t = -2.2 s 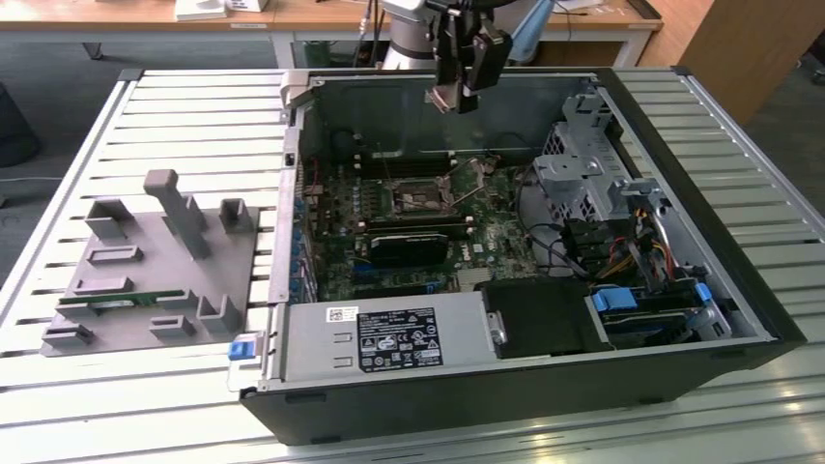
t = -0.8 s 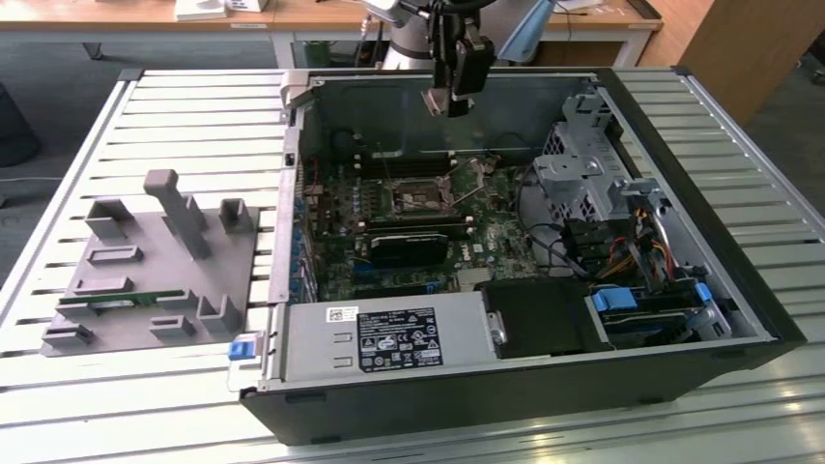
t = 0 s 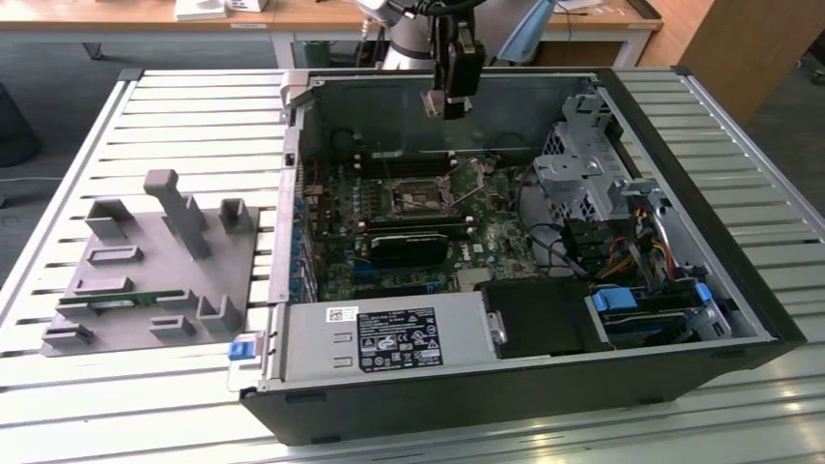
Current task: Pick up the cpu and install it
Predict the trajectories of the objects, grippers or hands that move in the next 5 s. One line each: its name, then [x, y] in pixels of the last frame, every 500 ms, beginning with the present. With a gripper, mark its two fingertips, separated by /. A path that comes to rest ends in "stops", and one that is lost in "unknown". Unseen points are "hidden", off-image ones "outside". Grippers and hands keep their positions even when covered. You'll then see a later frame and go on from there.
square silver CPU: [447, 103] [446, 105] [445, 107] [445, 109] [444, 110] [443, 114] [442, 118] [441, 123] stops
gripper: [452, 126]/[443, 101] [450, 127]/[443, 103] [448, 129]/[443, 105] [446, 131]/[443, 107] [444, 133]/[444, 108] [443, 136]/[443, 111] [441, 142]/[442, 117] [442, 145]/[439, 121] stops

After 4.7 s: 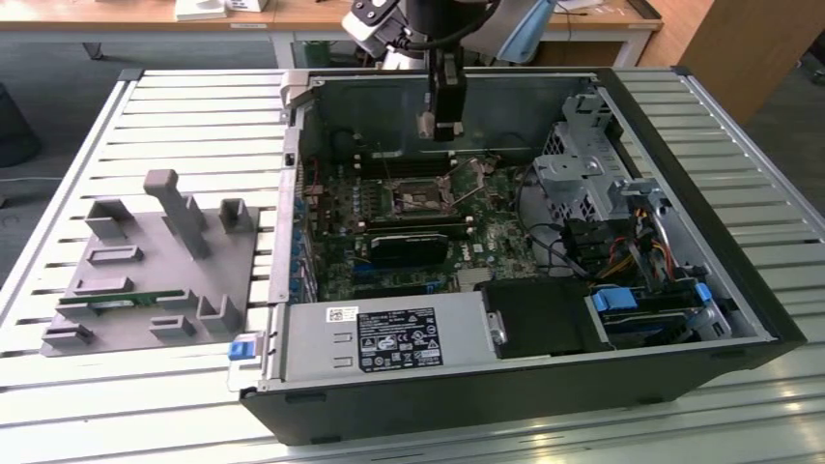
square silver CPU: [440, 125] [440, 126] [439, 127] [438, 129] [437, 134] [436, 138] [434, 143] [433, 147] [433, 150] [432, 154] [431, 157]
gripper: [442, 148]/[438, 124] [443, 149]/[438, 124] [443, 149]/[437, 125] [444, 151]/[436, 127] [443, 155]/[435, 131] [441, 160]/[434, 136] [439, 164]/[432, 140] [438, 167]/[431, 143] [437, 171]/[430, 147] [436, 176]/[429, 152] [435, 179]/[429, 155]

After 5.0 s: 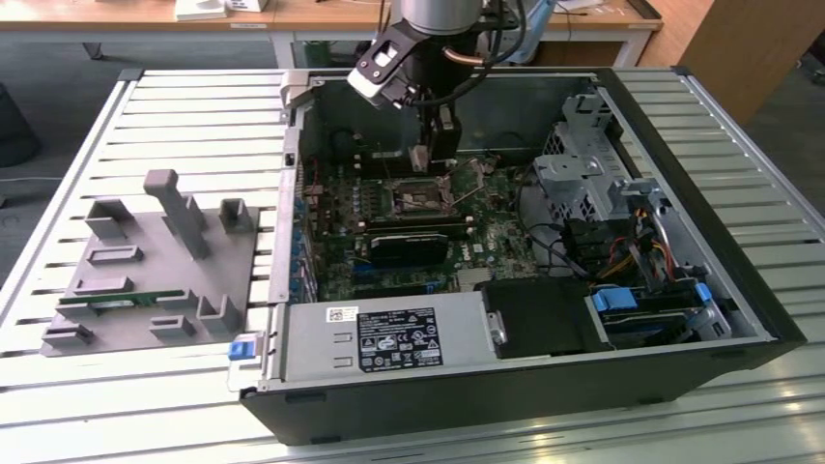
square silver CPU: [431, 157] [431, 158] [431, 159] [430, 160] [430, 163] [429, 165] [429, 167] [428, 168] [428, 171] stops
gripper: [435, 179]/[429, 155] [435, 180]/[428, 156] [435, 181]/[428, 157] [435, 182]/[428, 158] [434, 184]/[428, 160] [433, 186]/[427, 163] [432, 188]/[427, 164] [432, 190]/[427, 167] [431, 193]/[426, 170] stops

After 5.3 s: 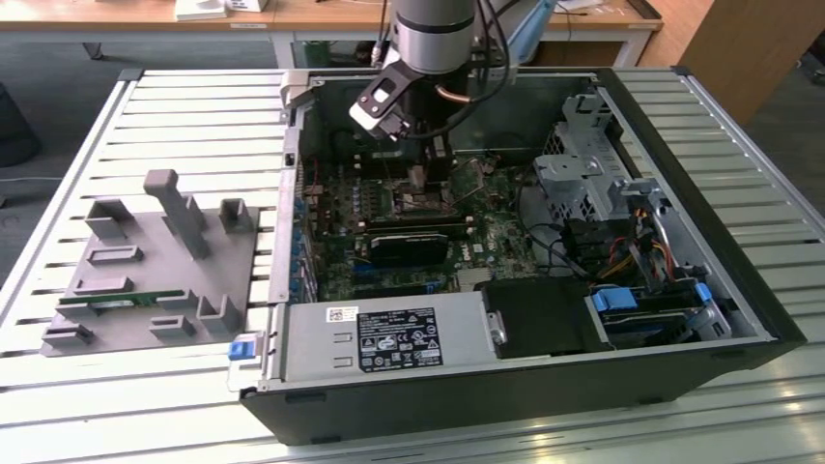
square silver CPU: [428, 177] [427, 179] [426, 181] [425, 183] [424, 186] [423, 188] stops
gripper: [431, 198]/[426, 174] [432, 199]/[427, 176] [429, 201]/[424, 178] [426, 203]/[422, 180] [426, 206]/[422, 183] [425, 208]/[422, 186] stops

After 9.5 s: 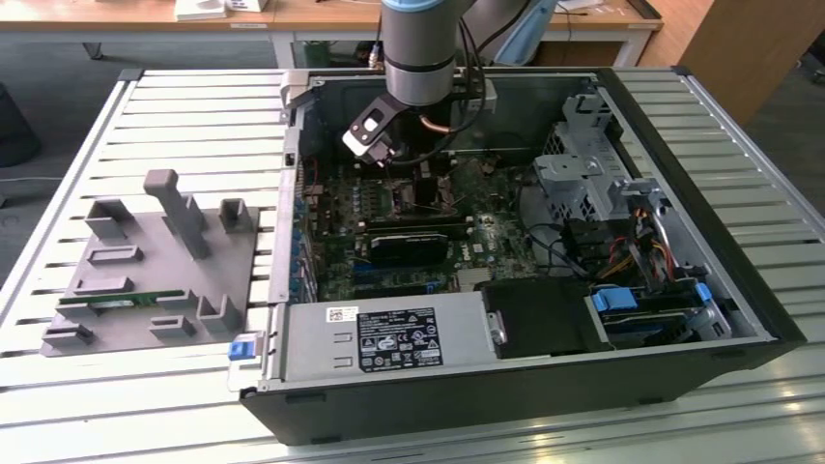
gripper: [422, 215]/[417, 187] [422, 216]/[417, 187] [422, 215]/[417, 186] [422, 214]/[418, 185] [422, 209]/[418, 190] [421, 204]/[420, 194] [421, 199]/[420, 198] [421, 197]/[421, 197] stops

